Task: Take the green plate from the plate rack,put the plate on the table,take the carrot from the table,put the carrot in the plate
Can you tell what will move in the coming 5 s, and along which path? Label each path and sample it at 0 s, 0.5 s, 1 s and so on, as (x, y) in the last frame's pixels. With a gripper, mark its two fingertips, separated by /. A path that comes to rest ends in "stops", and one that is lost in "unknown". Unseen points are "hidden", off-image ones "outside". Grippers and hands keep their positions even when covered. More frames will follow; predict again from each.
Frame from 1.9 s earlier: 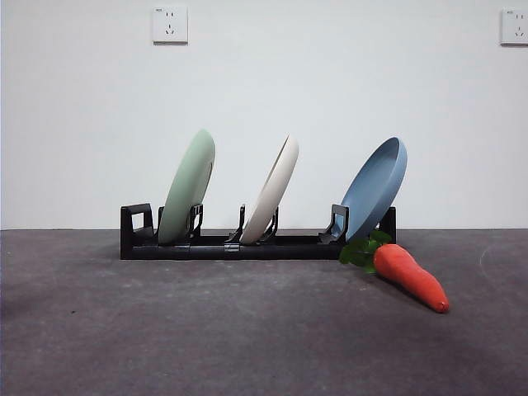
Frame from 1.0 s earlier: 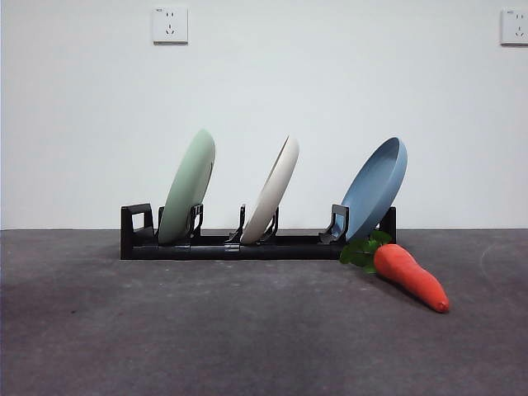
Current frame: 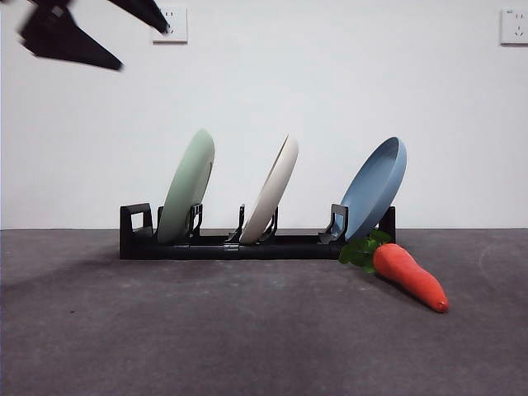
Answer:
green plate: (186, 186) (185, 186) (187, 186) (191, 166) (187, 104) (191, 100) (214, 208) (227, 277) stops
left gripper: (122, 67)/(167, 31) (159, 140)/(207, 121) (186, 170)/(213, 166) (196, 142)/(204, 145) (193, 73)/(200, 76) (204, 73)/(210, 81) (221, 195)/(223, 209) (241, 255)/(247, 270) (280, 158)/(288, 164) outside outside
right gripper: outside outside outside outside outside outside outside outside outside (382, 186)/(448, 197) (381, 262)/(428, 261)

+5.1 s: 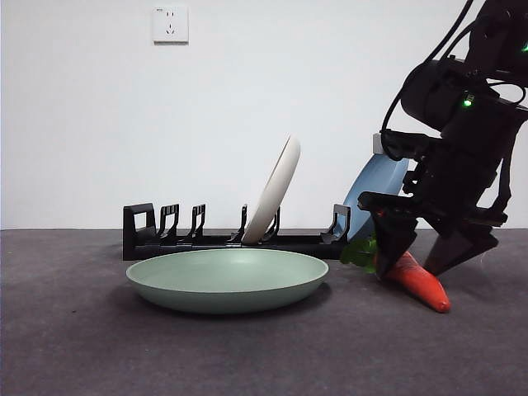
orange carrot with green leaves: (399, 270) (354, 185) (240, 229) (226, 263) stops
right gripper: (380, 278)/(424, 274) (340, 191)/(367, 187) (230, 236)/(259, 235) (217, 255)/(268, 260) (229, 121)/(295, 144) (441, 4)/(488, 40) outside outside outside outside outside

